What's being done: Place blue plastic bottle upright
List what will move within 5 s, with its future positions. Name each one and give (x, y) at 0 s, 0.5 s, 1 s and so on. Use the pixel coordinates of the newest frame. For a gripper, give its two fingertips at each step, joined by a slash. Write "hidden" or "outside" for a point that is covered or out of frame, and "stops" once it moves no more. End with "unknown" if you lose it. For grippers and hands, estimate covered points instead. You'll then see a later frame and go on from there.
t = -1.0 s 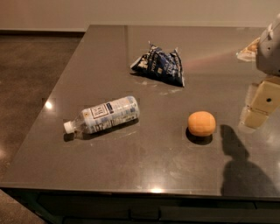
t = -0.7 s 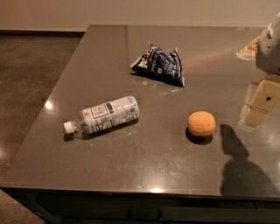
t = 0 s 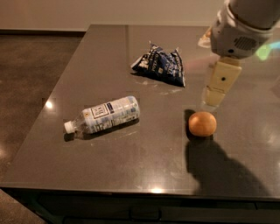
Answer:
clear plastic bottle with blue label: (105, 115) (105, 115) (105, 115) (105, 115) (105, 115) (105, 115) (105, 115) (103, 113) (101, 104) (107, 88) (112, 76)
robot gripper: (208, 108)/(199, 43) (171, 108)/(156, 51) (144, 117)/(126, 64) (132, 126)/(117, 82) (127, 133)/(112, 91) (121, 136)/(107, 96) (111, 134)/(101, 100) (106, 128)/(99, 102) (104, 118)/(100, 94) (110, 100)/(107, 79) (113, 86)/(112, 67)

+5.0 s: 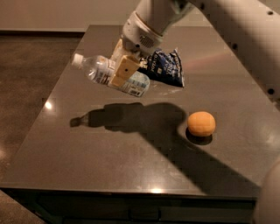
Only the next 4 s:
clear plastic bottle with blue label: (112, 76) (118, 66) (122, 59) (125, 58) (124, 60) (124, 64) (124, 67) (124, 70) (125, 73)
robot gripper: (113, 86)/(112, 67) (115, 78)/(119, 59) (117, 70)/(123, 53) (119, 70)/(126, 53) (119, 72)/(126, 55) (119, 76)/(126, 60) (119, 79)/(126, 62) (119, 81)/(126, 65) (119, 84)/(126, 65)

